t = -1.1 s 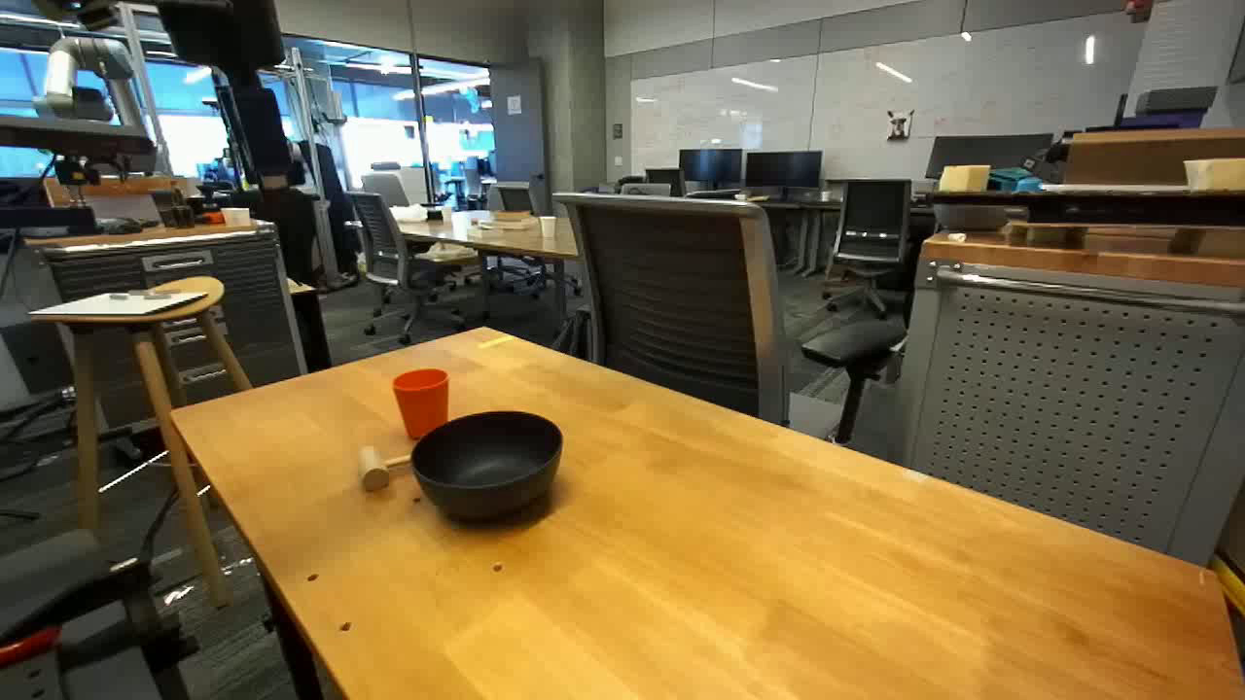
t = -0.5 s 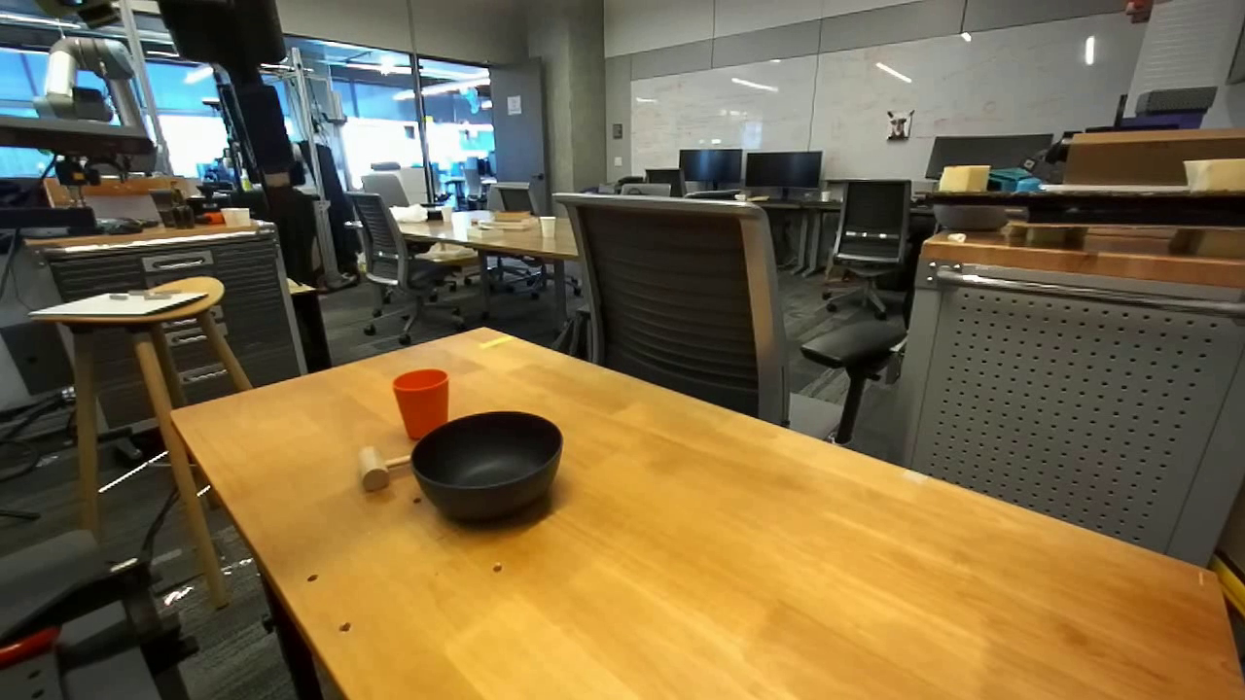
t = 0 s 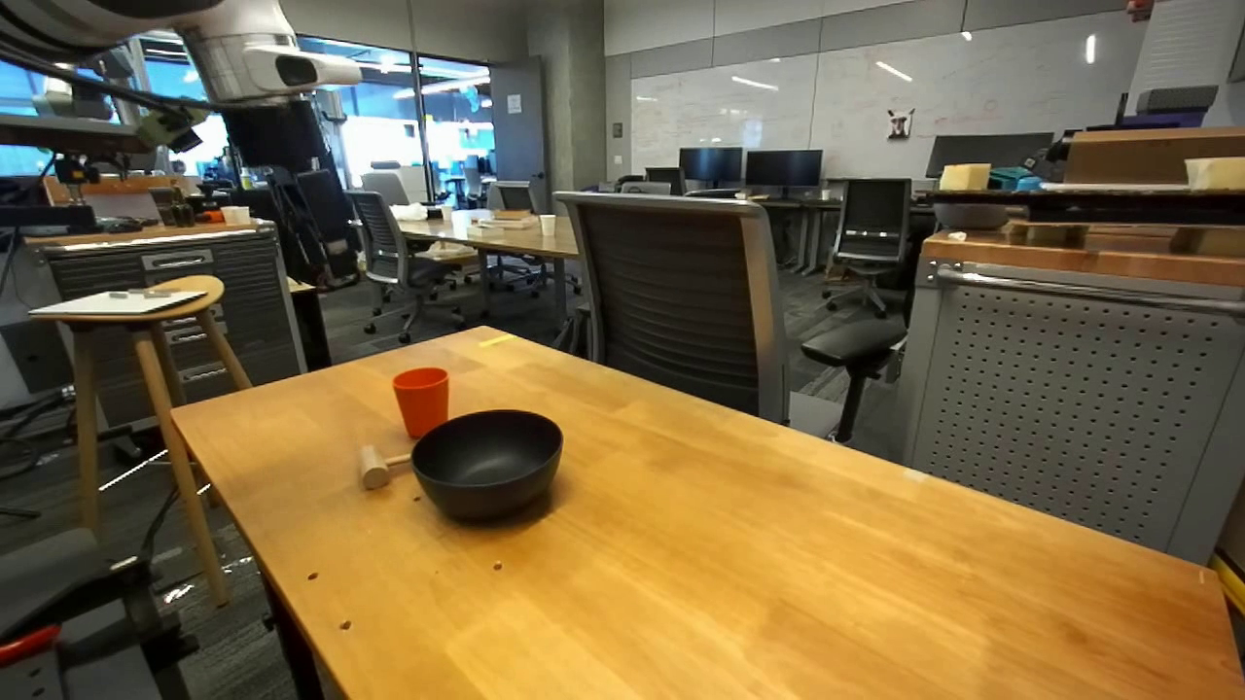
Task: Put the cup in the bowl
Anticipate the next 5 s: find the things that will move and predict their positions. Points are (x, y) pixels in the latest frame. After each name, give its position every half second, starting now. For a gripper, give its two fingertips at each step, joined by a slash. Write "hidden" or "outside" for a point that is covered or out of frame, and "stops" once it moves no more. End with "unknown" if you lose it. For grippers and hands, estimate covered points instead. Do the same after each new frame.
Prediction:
orange cup: (422, 404) (422, 404) (423, 404) (426, 403) (430, 402) (435, 387) (480, 303) (497, 367) (488, 397) (478, 425) (469, 449)
gripper: (346, 275)/(322, 266) (415, 308)/(388, 308) (460, 353)/(436, 345) (452, 395)/(439, 377) (441, 417)/(437, 407) (437, 399)/(437, 397) (485, 305)/(485, 304) (496, 366)/(496, 365) (463, 457)/(464, 455) (462, 399)/(461, 381) (437, 241)/(426, 236)

